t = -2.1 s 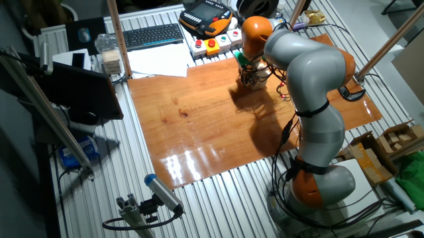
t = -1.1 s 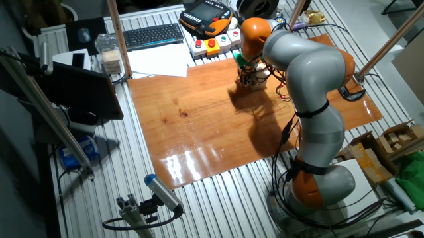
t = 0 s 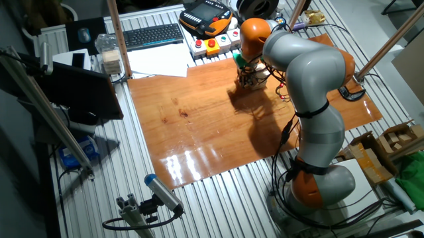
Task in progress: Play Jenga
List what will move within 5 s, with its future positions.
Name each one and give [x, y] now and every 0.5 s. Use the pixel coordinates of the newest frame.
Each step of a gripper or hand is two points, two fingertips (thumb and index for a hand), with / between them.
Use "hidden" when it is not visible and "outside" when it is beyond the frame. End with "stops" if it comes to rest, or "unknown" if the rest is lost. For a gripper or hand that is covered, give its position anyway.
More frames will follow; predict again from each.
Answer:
wooden Jenga block: [246, 82] [246, 82] [246, 82] [245, 83] [245, 83] [244, 83] [244, 83] [243, 83] [242, 83] [241, 85] [238, 88]

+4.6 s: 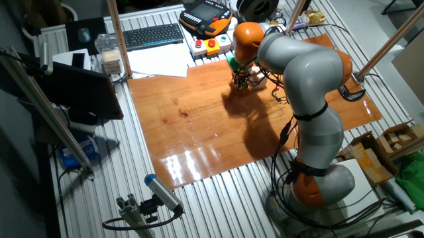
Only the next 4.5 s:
human hand: outside outside outside outside outside outside outside [140, 19]/[145, 19] [145, 24]/[150, 24] [151, 31]/[157, 31]
gripper: [234, 85]/[236, 89] [232, 88]/[234, 91] [230, 90]/[232, 93] [229, 89]/[233, 95] [233, 86]/[237, 92] [243, 84]/[244, 85] [245, 84]/[245, 84] [247, 83]/[247, 83] [249, 85]/[249, 85] [251, 85]/[251, 85]

